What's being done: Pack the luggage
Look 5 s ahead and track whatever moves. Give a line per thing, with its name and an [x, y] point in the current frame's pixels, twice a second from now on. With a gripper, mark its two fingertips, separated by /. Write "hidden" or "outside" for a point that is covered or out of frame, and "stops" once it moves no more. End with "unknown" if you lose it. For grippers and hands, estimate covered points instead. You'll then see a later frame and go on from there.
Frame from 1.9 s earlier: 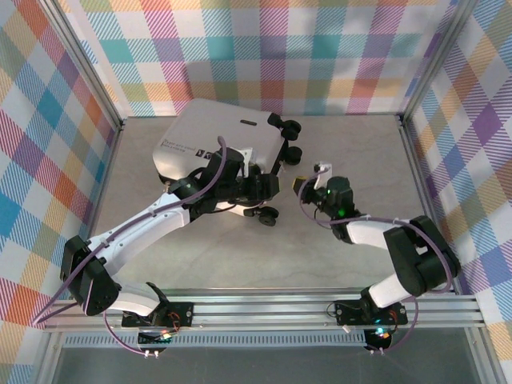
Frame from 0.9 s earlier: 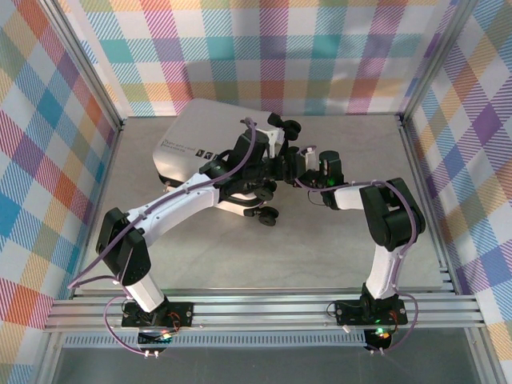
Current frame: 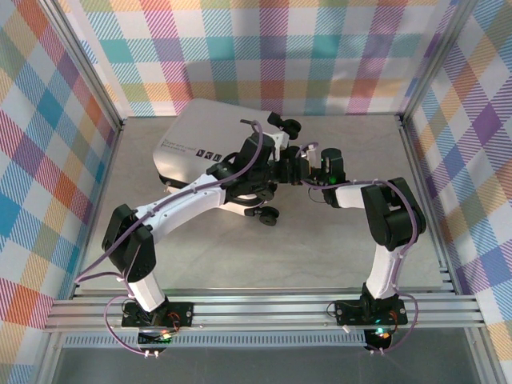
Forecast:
silver wheeled suitcase: [224, 159] [225, 159] [230, 157] [234, 155] [244, 160] [249, 163] [250, 163] [250, 163] [248, 164] [244, 163] [250, 162]
left gripper: [299, 166]/[298, 181] [290, 178]/[289, 192] [281, 190]/[279, 204] [272, 201]/[270, 215] [250, 196]/[248, 211] [261, 191]/[259, 206] [254, 199]/[252, 213] [255, 203]/[253, 217] [243, 205]/[241, 219] [222, 200]/[222, 214] [210, 178]/[208, 194]
right gripper: [288, 165]/[288, 170] [285, 161]/[284, 166] [292, 160]/[291, 165] [299, 159]/[299, 163] [302, 186]/[301, 191] [306, 197]/[304, 202] [306, 198]/[305, 203] [306, 198]/[305, 202] [309, 194]/[308, 199] [307, 193]/[306, 198] [298, 209]/[298, 214]

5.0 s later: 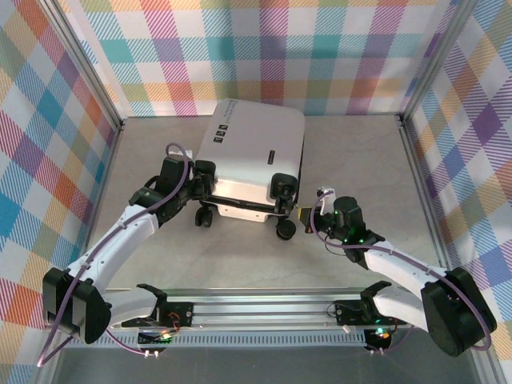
silver wheeled suitcase: [250, 162] [250, 162] [251, 162] [251, 162] [251, 161] [248, 164] [244, 167] [237, 166] [235, 167] stops
left gripper: [210, 178]/[208, 194] [249, 194]/[247, 208] [295, 207]/[289, 220] [297, 207]/[291, 220] [291, 205]/[284, 217] [279, 213]/[273, 224] [273, 218]/[267, 228] [265, 218]/[260, 227] [262, 218]/[257, 227] [260, 216]/[256, 224] [256, 220]/[252, 228]
right gripper: [298, 209]/[298, 214] [298, 208]/[298, 214] [298, 208]/[298, 214] [298, 208]/[298, 214] [297, 207]/[297, 212] [296, 197]/[296, 202] [297, 181]/[297, 186] [290, 177]/[290, 180] [289, 179]/[289, 182] [291, 183]/[291, 187] [294, 194]/[294, 198]

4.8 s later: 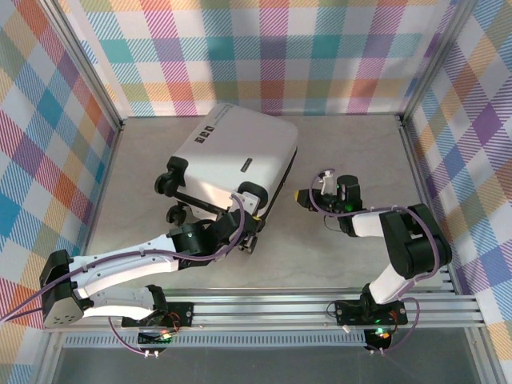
silver wheeled suitcase: [234, 168] [229, 170] [227, 171] [226, 172] [226, 172] [221, 171] [224, 171] [230, 171] [239, 164] [247, 158] [253, 154]
left gripper: [260, 218]/[256, 226] [250, 222]/[246, 230] [247, 221]/[243, 229] [243, 219]/[240, 228] [242, 218]/[239, 227] [240, 215]/[237, 225] [240, 219]/[236, 228] [240, 224]/[235, 233] [227, 205]/[224, 215] [215, 186]/[214, 196] [205, 174]/[206, 186]
right gripper: [294, 193]/[294, 197] [294, 196]/[294, 200] [285, 193]/[286, 201] [275, 191]/[279, 202] [275, 188]/[279, 200] [276, 170]/[278, 177] [288, 166]/[288, 172] [302, 167]/[301, 172] [303, 176]/[302, 181] [304, 186]/[303, 190] [304, 192]/[304, 196]

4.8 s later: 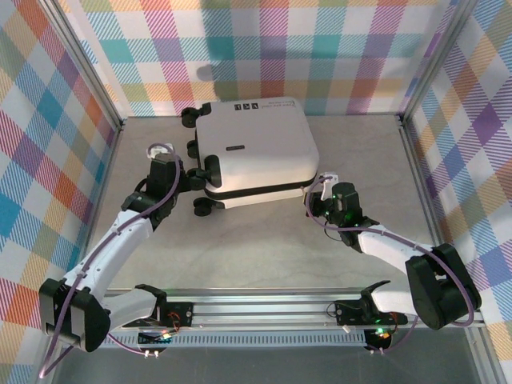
silver wheeled suitcase: [253, 154] [253, 154] [253, 154] [254, 154] [257, 154] [257, 154] [257, 154] [257, 154] [257, 154] [243, 160] [234, 164]
left gripper: [207, 174]/[207, 186] [202, 174]/[203, 186] [210, 178]/[210, 190] [208, 172]/[209, 184] [238, 153]/[238, 166] [305, 142]/[302, 154] [330, 150]/[325, 162] [249, 157]/[248, 170] [214, 178]/[213, 192] [202, 170]/[201, 185] [207, 164]/[206, 178]
right gripper: [305, 191]/[304, 196] [304, 192]/[303, 197] [304, 191]/[303, 196] [311, 187]/[310, 192] [318, 185]/[317, 190] [319, 187]/[318, 192] [321, 185]/[320, 190] [321, 154]/[320, 158] [309, 142]/[308, 147] [292, 168]/[292, 173] [288, 216]/[288, 221]

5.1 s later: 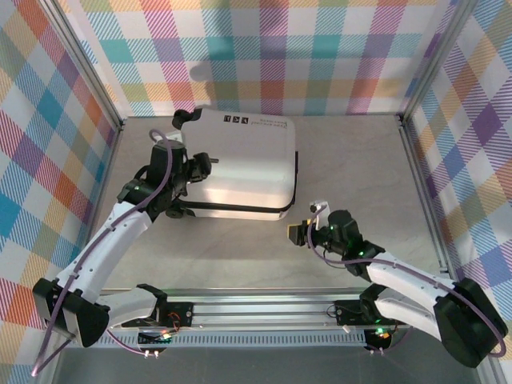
left gripper: [209, 162]/[208, 177] [262, 150]/[261, 165] [314, 158]/[311, 171] [337, 170]/[332, 183] [330, 173]/[325, 185] [323, 172]/[318, 185] [316, 171]/[312, 184] [310, 166]/[306, 179] [316, 163]/[312, 176] [329, 170]/[324, 183] [328, 172]/[323, 185]
right gripper: [288, 226]/[287, 232] [278, 220]/[277, 224] [279, 213]/[278, 218] [282, 213]/[280, 218] [286, 214]/[284, 218] [287, 208]/[285, 212] [288, 202]/[286, 206] [290, 203]/[288, 207] [294, 211]/[292, 216] [299, 208]/[297, 213] [304, 194]/[302, 199]

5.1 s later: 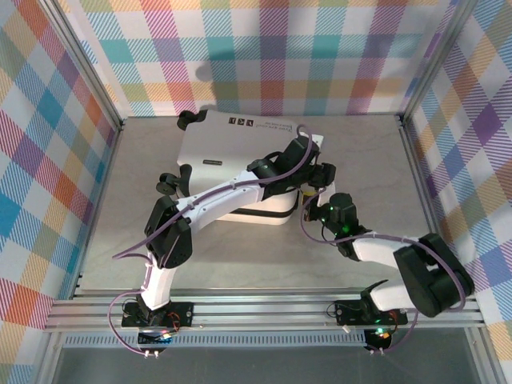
left gripper: [327, 172]/[323, 185] [322, 167]/[318, 181] [311, 169]/[308, 183] [288, 174]/[286, 188] [248, 181]/[247, 196] [224, 188]/[223, 202] [223, 197]/[223, 210] [223, 203]/[222, 216] [222, 201]/[221, 214] [216, 197]/[216, 211] [210, 194]/[209, 208]
right gripper: [305, 191]/[303, 196] [305, 181]/[303, 186] [305, 164]/[304, 169] [305, 153]/[304, 158] [307, 152]/[305, 157] [304, 146]/[303, 151] [297, 131]/[296, 136] [291, 120]/[290, 126] [288, 125]/[288, 130] [286, 136]/[286, 141] [286, 150]/[286, 154]

